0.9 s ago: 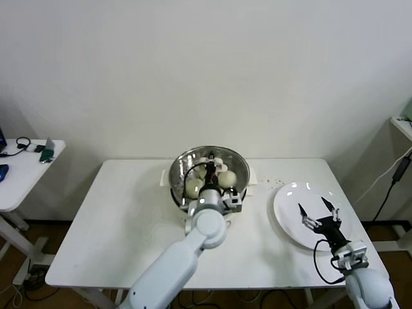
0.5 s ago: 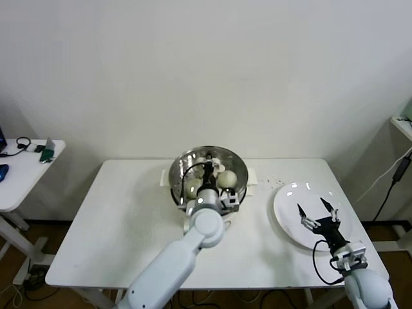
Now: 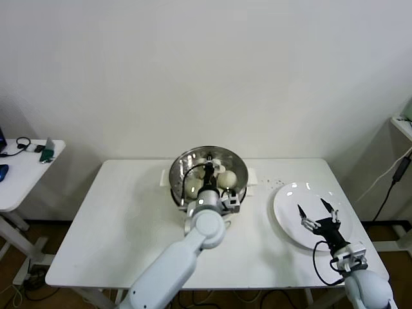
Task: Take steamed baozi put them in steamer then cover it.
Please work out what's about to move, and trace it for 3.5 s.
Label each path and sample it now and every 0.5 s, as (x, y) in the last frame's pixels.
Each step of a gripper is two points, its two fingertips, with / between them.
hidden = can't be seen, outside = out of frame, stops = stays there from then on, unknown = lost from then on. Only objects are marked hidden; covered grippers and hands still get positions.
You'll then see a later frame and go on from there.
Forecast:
robot's left gripper: (210, 153)/(210, 155) (210, 154)/(210, 156) (208, 148)/(209, 159) (200, 147)/(203, 167) (170, 149)/(181, 169) (102, 184)/(128, 195) (89, 210)/(119, 210) unknown

